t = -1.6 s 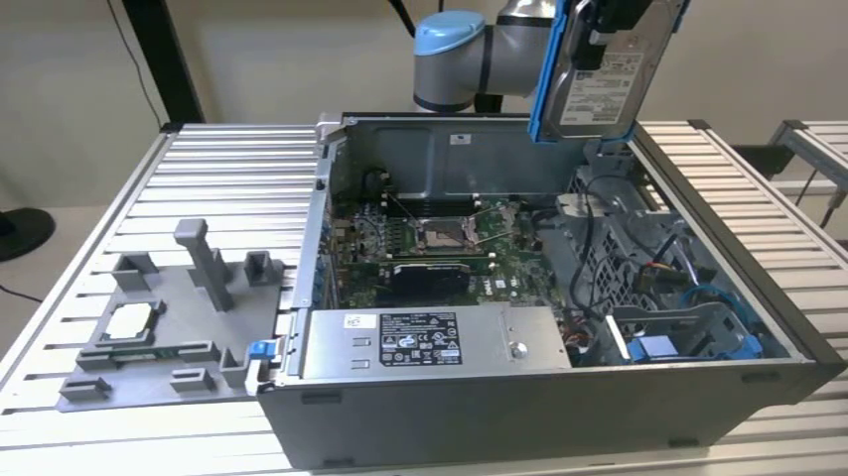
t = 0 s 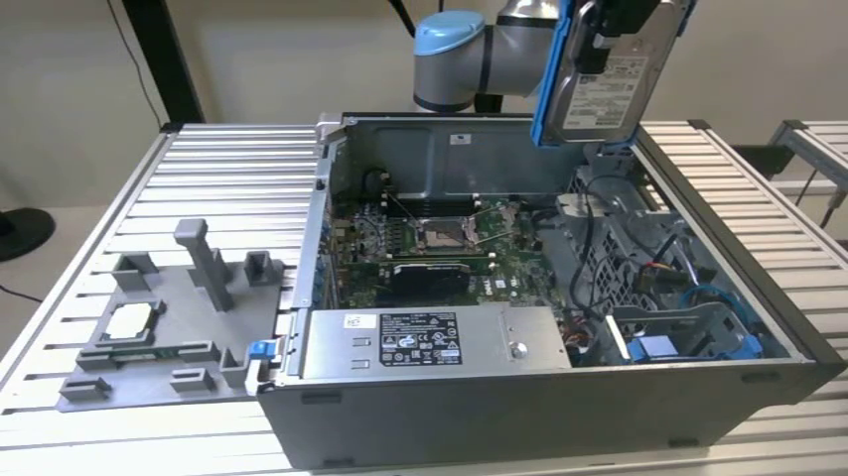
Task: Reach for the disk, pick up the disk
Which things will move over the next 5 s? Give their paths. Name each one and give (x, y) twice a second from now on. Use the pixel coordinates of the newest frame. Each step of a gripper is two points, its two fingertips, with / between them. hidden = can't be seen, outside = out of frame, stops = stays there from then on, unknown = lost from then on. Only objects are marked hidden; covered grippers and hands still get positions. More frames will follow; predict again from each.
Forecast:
hard disk in blue caddy: (611, 62) (612, 64) (613, 66) (614, 67) (615, 68) (617, 70) (619, 71) (621, 73) (622, 74) stops
gripper: (591, 66)/(591, 66) (592, 68)/(592, 68) (593, 69)/(593, 69) (594, 70)/(594, 70) (595, 72)/(595, 72) (597, 74)/(597, 74) (599, 76)/(599, 76) (600, 78)/(600, 78) stops

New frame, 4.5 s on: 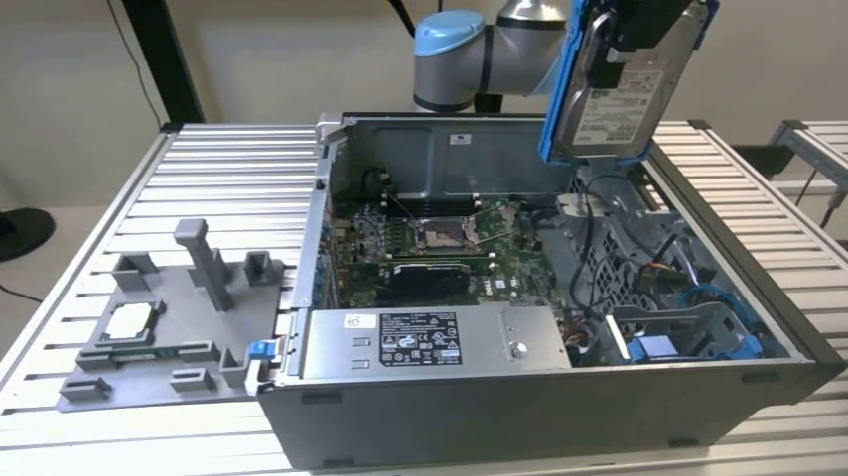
hard disk in blue caddy: (624, 75) (626, 77) (628, 79) (632, 82) (635, 84) (638, 87) (642, 89) (650, 94) (660, 100) (670, 105) (680, 111)
gripper: (603, 81)/(603, 81) (604, 82)/(604, 82) (606, 84)/(606, 84) (607, 86)/(607, 86) (608, 87)/(608, 87) (610, 89)/(610, 89) (618, 95)/(618, 95) (629, 102)/(629, 102) (639, 109)/(639, 109) (647, 115)/(647, 115) (652, 122)/(652, 122)

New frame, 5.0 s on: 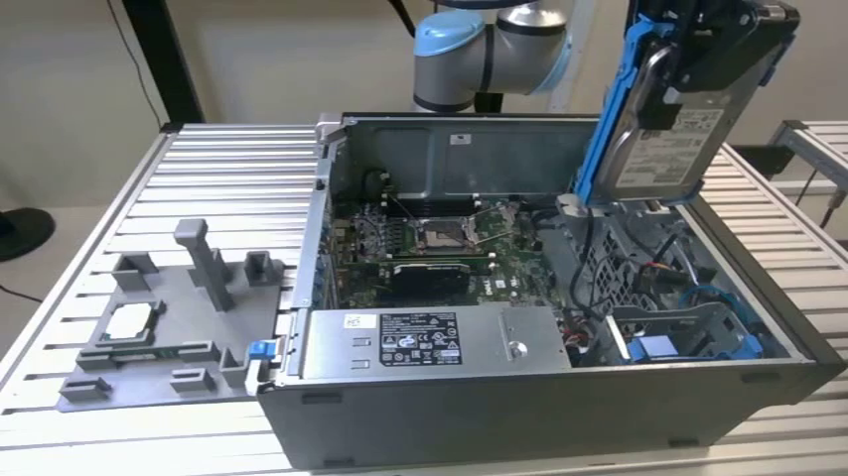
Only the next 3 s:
hard disk in blue caddy: (680, 111) (687, 121) (695, 132) (702, 142) (719, 156) (738, 171) (757, 186)
gripper: (652, 122)/(652, 122) (659, 131)/(659, 131) (666, 141)/(666, 141) (676, 154)/(676, 154) (689, 169)/(689, 169) (706, 181)/(706, 181) (724, 191)/(724, 191)

